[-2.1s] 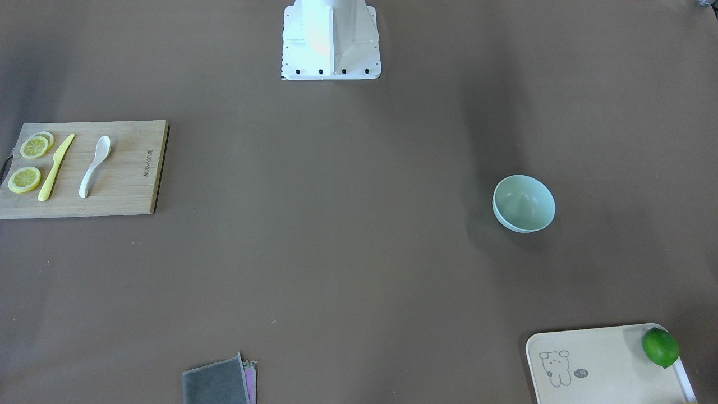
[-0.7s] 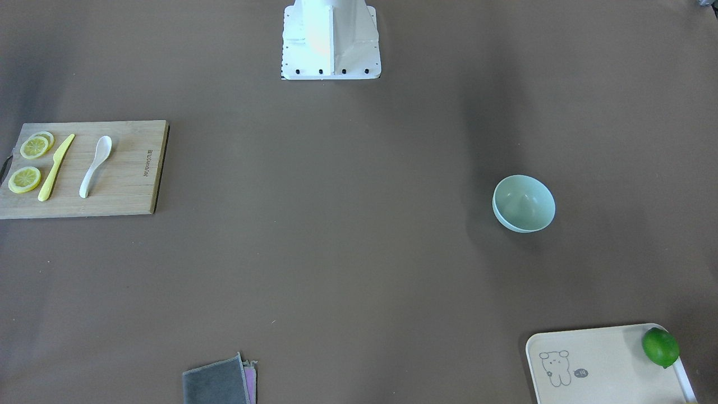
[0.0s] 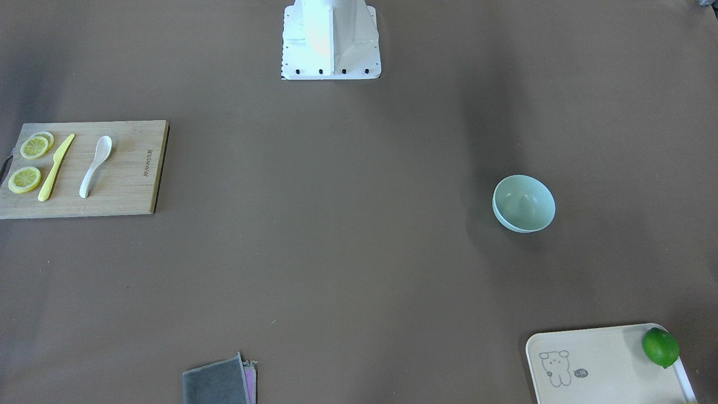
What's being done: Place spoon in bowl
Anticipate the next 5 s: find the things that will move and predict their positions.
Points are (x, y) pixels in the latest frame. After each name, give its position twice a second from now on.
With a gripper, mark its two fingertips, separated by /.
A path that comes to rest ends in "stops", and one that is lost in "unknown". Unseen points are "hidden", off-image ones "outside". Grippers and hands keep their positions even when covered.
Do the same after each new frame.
light green bowl: (524, 203) (524, 203) (524, 203) (524, 203) (524, 203) (523, 203) (521, 203) (520, 203) (487, 201) (437, 197) (396, 193)
robot's left gripper: outside outside outside outside/(706, 121) (649, 164)/(614, 160) (593, 198)/(558, 192) (573, 212)/(541, 206) (556, 214)/(537, 211) (536, 210)/(535, 210) (483, 202)/(482, 202) (418, 193)/(417, 193)
robot's right gripper: outside outside outside outside (7, 153)/outside (33, 150)/outside (50, 149)/(7, 159) (68, 151)/(26, 162) (82, 152)/(41, 162) (95, 163)/(56, 170) (106, 178)/(71, 180)

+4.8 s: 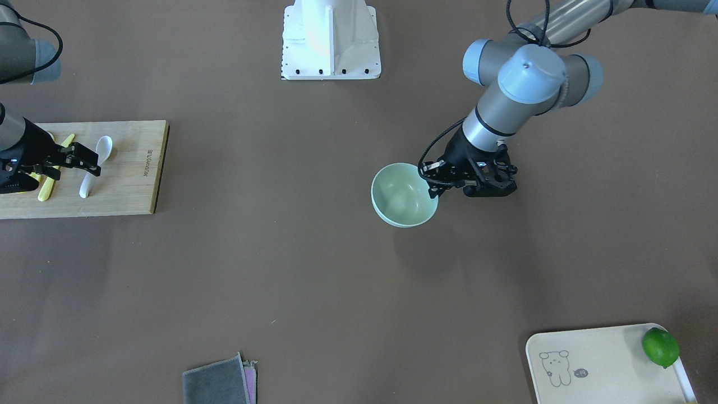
light green bowl: (405, 195) (380, 190) (355, 185) (346, 180) (343, 175) (340, 175) stops
white spoon: (96, 163) (97, 164) (98, 165) (110, 162) (125, 159) (183, 160) (256, 163) (315, 166) (322, 174) (328, 181) (334, 187)
robot's left gripper: (435, 196)/(433, 196) (400, 190)/(399, 190) (380, 185)/(379, 186) (372, 181)/(370, 181) (369, 177)/(366, 178) (376, 175)/(352, 175) (416, 176)/(378, 175) (501, 166)/(462, 161) (534, 160)/(495, 154) (534, 161)/(495, 154) (546, 164)/(506, 158)
robot's right gripper: (100, 173)/(62, 177) (110, 180)/(79, 180) (105, 181)/(90, 180) (106, 177)/(100, 178) (125, 175)/(119, 176) (182, 172)/(174, 173) (259, 164)/(252, 164) (326, 189)/(319, 189) (338, 209)/(331, 209) (346, 206)/(330, 205) (314, 192)/(274, 190)

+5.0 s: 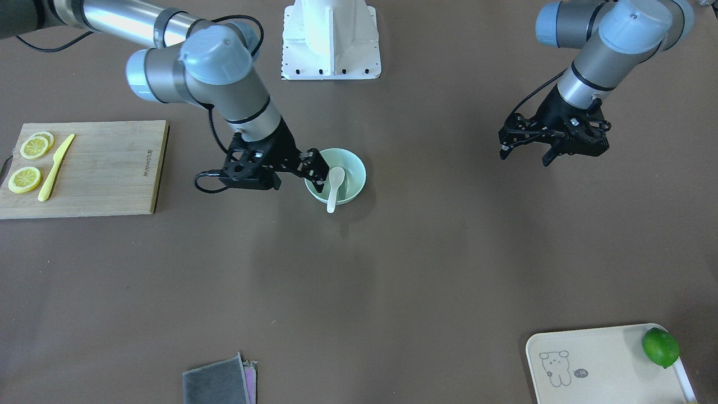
robot's left gripper: (542, 163)/(503, 157) (631, 166)/(587, 159) outside/(697, 139) outside/(716, 119) outside outside outside stops
robot's right gripper: (322, 192)/(283, 190) (177, 194)/(135, 196) (12, 177)/outside outside outside outside outside outside outside outside outside

